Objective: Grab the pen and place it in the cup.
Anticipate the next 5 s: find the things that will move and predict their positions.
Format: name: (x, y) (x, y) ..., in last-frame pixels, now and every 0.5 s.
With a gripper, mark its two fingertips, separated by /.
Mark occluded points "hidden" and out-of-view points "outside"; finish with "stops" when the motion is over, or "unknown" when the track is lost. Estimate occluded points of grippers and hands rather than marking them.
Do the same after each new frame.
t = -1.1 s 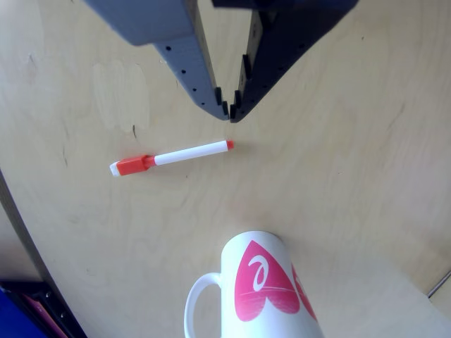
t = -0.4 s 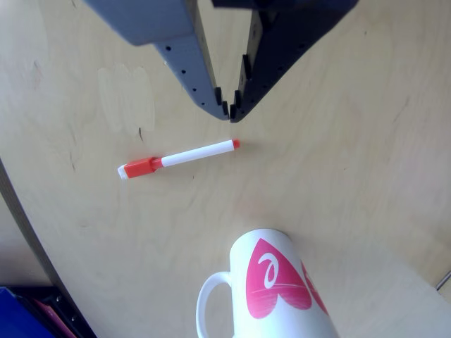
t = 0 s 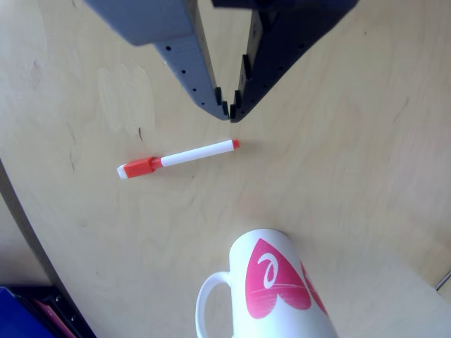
white marker pen with red cap: (178, 158) (178, 158) (176, 158) (175, 153) (180, 125) (209, 101) (195, 154) (212, 130) (216, 125) (219, 120) (222, 120)
grey and black gripper: (227, 119)/(233, 122) (227, 119)/(233, 122) (227, 119)/(233, 122) (227, 119)/(233, 122) (222, 120)/(233, 122) (197, 124)/(233, 122) (197, 124)/(233, 122) (197, 124)/(233, 122) (197, 124)/(233, 122) (198, 124)/(233, 122) (203, 123)/(233, 122)

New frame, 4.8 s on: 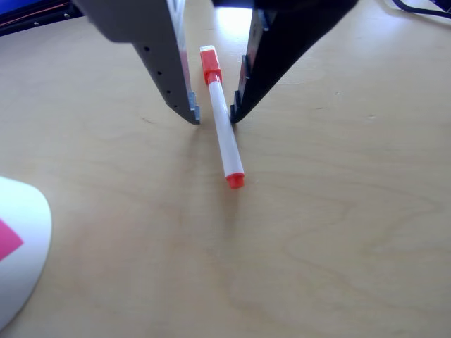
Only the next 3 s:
white marker pen with red cap: (221, 117) (223, 124) stops
grey and black gripper: (198, 124)/(233, 122) (210, 122)/(234, 122) (214, 122)/(234, 122) stops

